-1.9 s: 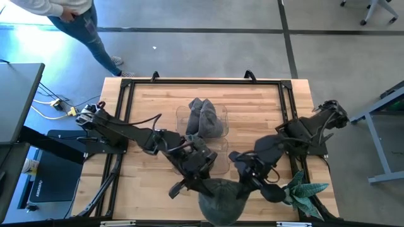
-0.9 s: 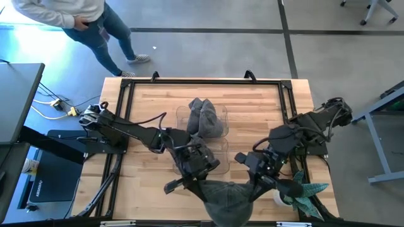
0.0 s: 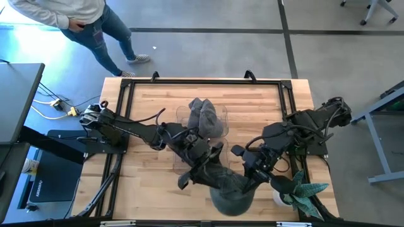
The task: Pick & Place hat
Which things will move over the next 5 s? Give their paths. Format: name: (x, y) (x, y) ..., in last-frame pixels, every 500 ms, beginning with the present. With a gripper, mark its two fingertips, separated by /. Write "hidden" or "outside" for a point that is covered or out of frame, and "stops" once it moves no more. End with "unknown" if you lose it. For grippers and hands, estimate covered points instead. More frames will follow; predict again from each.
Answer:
grey-green baseball cap: (230, 191) (225, 187) (228, 184) (230, 189) (230, 186) (229, 185) (231, 184) (233, 183) (236, 185) (241, 190) (244, 194)
robot's left gripper: (230, 180)/(222, 189) (232, 174)/(225, 184) (233, 174)/(226, 184) (232, 175)/(228, 182) (227, 183)/(226, 184) (230, 179)/(230, 179) (233, 171)/(233, 171) (231, 168)/(231, 168) (227, 181)/(223, 185) (226, 182)/(218, 191) (214, 196)/(213, 196)
robot's right gripper: (244, 192)/(244, 192) (241, 190)/(241, 189) (241, 186)/(241, 186) (241, 186)/(241, 186) (244, 183)/(243, 181) (254, 162)/(251, 154) (240, 174)/(235, 159) (239, 177)/(238, 176) (246, 189)/(246, 189) (252, 189)/(252, 189) (263, 190)/(263, 190)

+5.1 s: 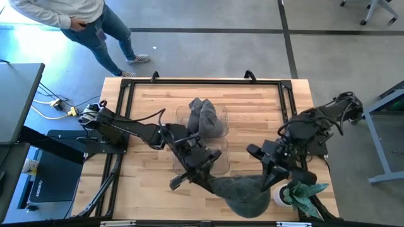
grey-green baseball cap: (244, 194) (246, 191) (248, 188) (249, 187) (250, 185) (246, 185) (245, 162) (234, 144) (217, 138) (213, 146) (211, 146)
robot's left gripper: (214, 196)/(213, 196) (225, 181)/(219, 187) (238, 174)/(229, 184) (245, 169)/(239, 180) (248, 182)/(241, 192) (243, 188)/(241, 190) (251, 167)/(251, 167) (246, 140)/(246, 141) (232, 131)/(232, 131) (227, 134)/(227, 134) (218, 133)/(218, 133)
robot's right gripper: (265, 191)/(265, 191) (259, 186)/(259, 186) (257, 183)/(257, 183) (255, 181)/(255, 181) (256, 182)/(256, 182) (257, 182)/(256, 182) (266, 151)/(262, 144) (286, 130)/(282, 122) (287, 129)/(284, 121) (285, 124)/(282, 116) (284, 122)/(281, 114)

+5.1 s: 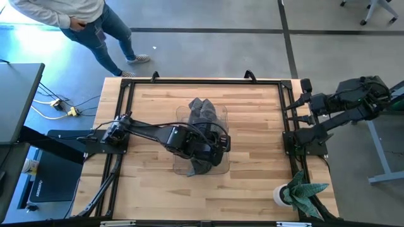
grey-green baseball cap: (210, 145) (211, 149) (211, 149) (212, 149) (213, 151) (213, 151) (214, 152) (214, 152) (214, 153) stops
robot's left gripper: (218, 133)/(218, 133) (223, 140)/(223, 140) (217, 140)/(217, 140) (219, 142)/(219, 142) (221, 145)/(221, 145) (218, 150)/(224, 150) (215, 164)/(221, 166) (218, 167)/(218, 167) (215, 167)/(215, 167) (218, 167)/(218, 167) (212, 171)/(217, 171)
robot's right gripper: (283, 121)/(281, 113) (282, 121)/(280, 113) (283, 121)/(280, 113) (283, 121)/(280, 113) (283, 121)/(280, 113) (284, 125)/(282, 117) (285, 126)/(282, 118) (285, 126)/(282, 118) (285, 126)/(282, 118) (285, 126)/(282, 118) (276, 146)/(268, 136)

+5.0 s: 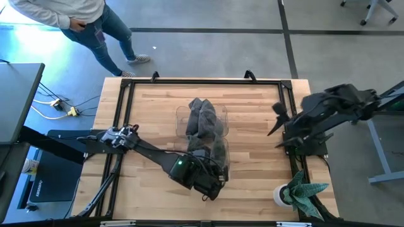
robot's left gripper: (212, 171)/(217, 171) (210, 184)/(216, 190) (207, 187)/(207, 195) (197, 170)/(198, 183) (204, 169)/(206, 180) (204, 171)/(207, 177) (209, 179)/(210, 180) (212, 176)/(212, 176) (207, 175)/(214, 178) (198, 161)/(208, 162) (201, 154)/(211, 156)
robot's right gripper: (276, 146)/(268, 136) (274, 152)/(265, 141) (275, 151)/(267, 140) (270, 146)/(265, 134) (267, 143)/(263, 132) (268, 144)/(263, 133) (268, 145)/(263, 134) (270, 146)/(264, 136) (270, 147)/(264, 136) (270, 147)/(265, 137) (274, 149)/(268, 138)

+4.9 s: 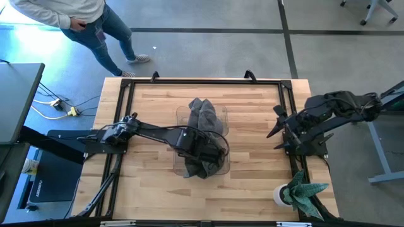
robot's left gripper: (201, 154)/(212, 156) (201, 156)/(212, 157) (205, 155)/(208, 155) (205, 160)/(205, 160) (198, 153)/(199, 153) (189, 154)/(197, 155) (173, 172)/(174, 172) (174, 153)/(174, 154) (186, 152)/(186, 152) (171, 159)/(171, 159) (181, 166)/(181, 166)
robot's right gripper: (273, 149)/(267, 139) (276, 147)/(270, 136) (276, 147)/(269, 136) (276, 147)/(269, 136) (273, 148)/(267, 137) (259, 154)/(253, 144) (224, 166)/(221, 160) (204, 156)/(204, 156) (197, 146)/(197, 146) (206, 170)/(206, 169) (201, 166)/(201, 166)

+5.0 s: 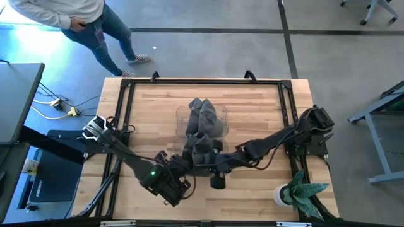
robot's left gripper: (181, 166)/(181, 166) (185, 169)/(185, 169) (181, 156)/(181, 156) (198, 156)/(198, 156) (188, 153)/(188, 153) (196, 161)/(196, 161) (193, 161)/(193, 161) (179, 164)/(179, 164) (183, 166)/(183, 166) (197, 165)/(198, 168) (192, 156)/(193, 159)
robot's right gripper: (201, 166)/(201, 166) (206, 169)/(206, 168) (212, 143)/(212, 143) (204, 141)/(204, 141) (211, 151)/(211, 151) (202, 156)/(202, 156) (207, 155)/(207, 153) (204, 153)/(198, 143) (208, 157)/(204, 152) (208, 157)/(208, 157) (210, 162)/(210, 162)

